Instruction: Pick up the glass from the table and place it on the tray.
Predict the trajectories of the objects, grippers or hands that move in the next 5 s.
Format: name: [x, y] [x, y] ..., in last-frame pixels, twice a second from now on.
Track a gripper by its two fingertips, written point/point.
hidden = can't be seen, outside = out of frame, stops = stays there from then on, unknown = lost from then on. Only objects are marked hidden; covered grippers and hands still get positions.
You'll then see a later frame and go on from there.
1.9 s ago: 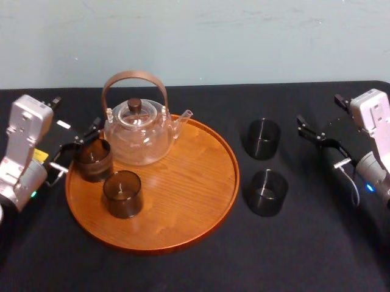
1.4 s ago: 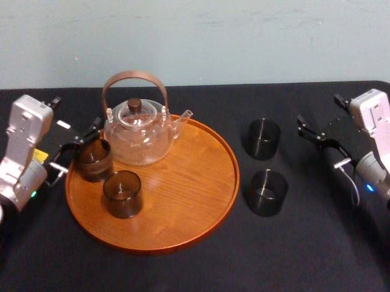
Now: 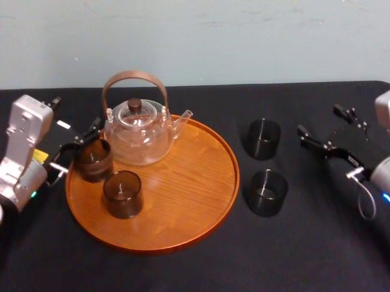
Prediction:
smoky glass cup: [268, 193] [268, 193] [268, 193] [268, 193] [268, 193] [268, 193] [268, 192] [269, 191] [269, 191] [270, 189] [267, 175]
robot's right gripper: [301, 127]/[335, 109] [301, 161]/[330, 137] [296, 192]/[318, 161] [284, 205]/[303, 173] [275, 205]/[295, 176] [268, 202]/[288, 176] [261, 198]/[281, 173] [256, 198]/[276, 173] [258, 197]/[275, 174] [258, 196]/[275, 173] [262, 183]/[279, 158]

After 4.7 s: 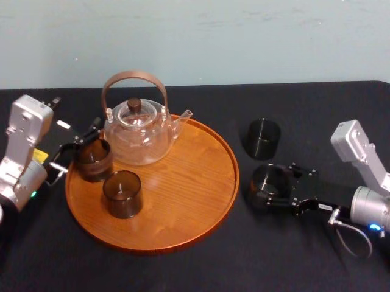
smoky glass cup: [270, 187] [265, 167] [244, 157] [209, 167] [191, 182] [187, 195] [187, 198] stops
robot's right gripper: [259, 193]/[277, 169] [261, 173]/[277, 147] [233, 164]/[248, 135] [196, 173]/[209, 143] [180, 193]/[192, 163] [178, 203]/[190, 174] [179, 206]/[191, 178] [179, 207]/[192, 177] [179, 207]/[192, 177] [186, 207]/[199, 176] [218, 210]/[231, 177]

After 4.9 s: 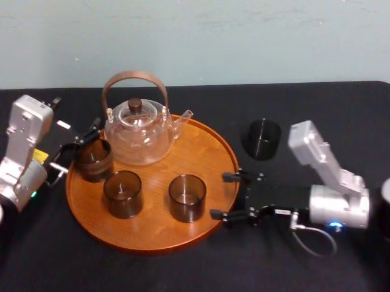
smoky glass cup: [263, 139] [263, 139] [263, 139] [263, 139] [263, 139] [263, 139] [263, 139] [262, 138] [262, 138] [263, 137] [259, 127]
robot's right gripper: [209, 210]/[221, 177] [250, 190]/[266, 159] [275, 161]/[299, 141] [275, 152]/[300, 135] [266, 149]/[291, 132] [257, 146]/[281, 130] [250, 144]/[274, 128] [247, 143]/[271, 127] [248, 142]/[270, 128] [249, 142]/[270, 127] [247, 132]/[267, 114]

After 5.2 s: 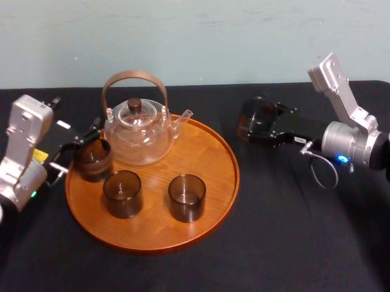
smoky glass cup: [257, 120] [232, 127] [208, 134] [202, 145] [202, 153] stops
robot's right gripper: [243, 127]/[262, 108] [219, 134]/[234, 111] [196, 144]/[210, 120] [190, 156]/[203, 133] [190, 163]/[203, 141] [190, 164]/[204, 141] [190, 165]/[205, 140] [194, 163]/[209, 139] [222, 161]/[238, 136] [257, 137]/[279, 115] [278, 130]/[308, 114]

